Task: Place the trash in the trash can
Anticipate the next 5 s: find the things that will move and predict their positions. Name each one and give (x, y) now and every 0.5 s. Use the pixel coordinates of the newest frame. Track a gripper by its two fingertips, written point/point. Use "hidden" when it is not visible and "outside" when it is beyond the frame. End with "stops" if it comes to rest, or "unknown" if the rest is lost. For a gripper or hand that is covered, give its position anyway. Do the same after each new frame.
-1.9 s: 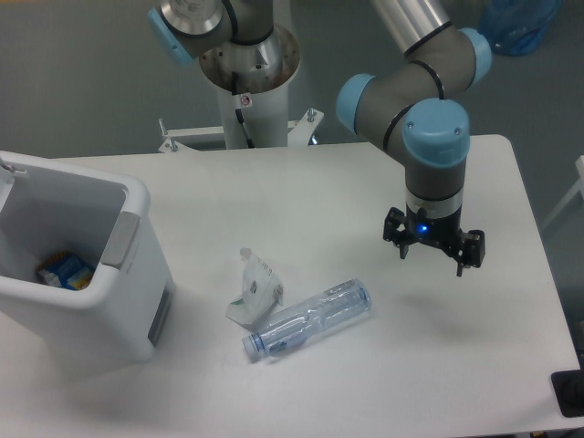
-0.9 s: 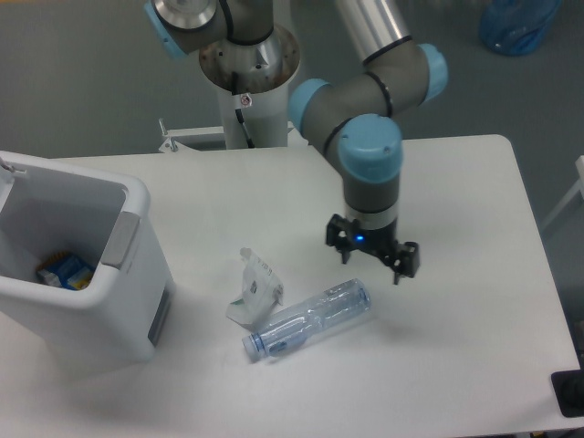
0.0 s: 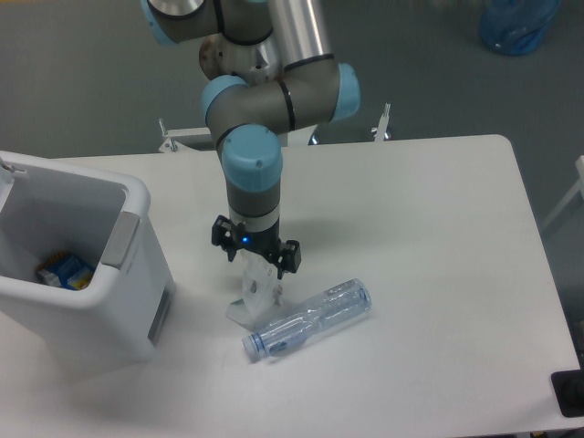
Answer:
crumpled white plastic wrapper: (255, 290) (255, 290) (250, 295) (243, 292) (214, 274) (171, 262) (130, 265) (88, 268) (73, 268) (77, 267) (81, 265)
gripper: (276, 272)/(231, 256) (252, 281)/(251, 281) (262, 284)/(262, 284) (266, 282)/(266, 282) (244, 267)/(244, 267) (162, 227)/(162, 227) (105, 208)/(105, 208) (121, 214)/(46, 182) (153, 227)/(80, 199) (248, 270)/(182, 248) (349, 302)/(292, 284)

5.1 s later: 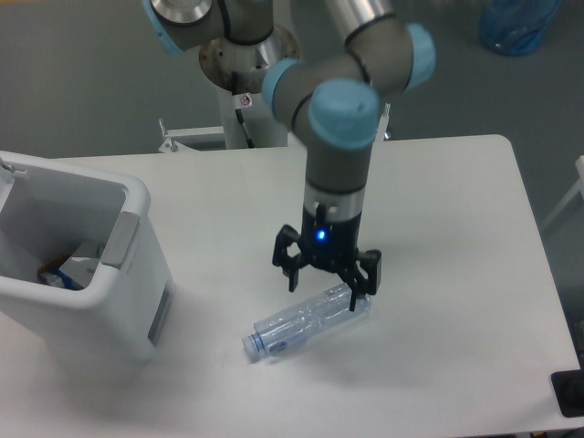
clear plastic bottle: (308, 319) (308, 319) (308, 319) (308, 317) (311, 319) (316, 340) (262, 327) (192, 305) (91, 266) (47, 248) (42, 247)
gripper: (357, 304)/(302, 287) (336, 331)/(293, 307) (309, 343)/(269, 315) (285, 354)/(252, 325) (281, 355)/(257, 334) (292, 373)/(264, 353) (279, 396)/(236, 375) (219, 338)/(165, 307) (84, 277)/(29, 234) outside outside

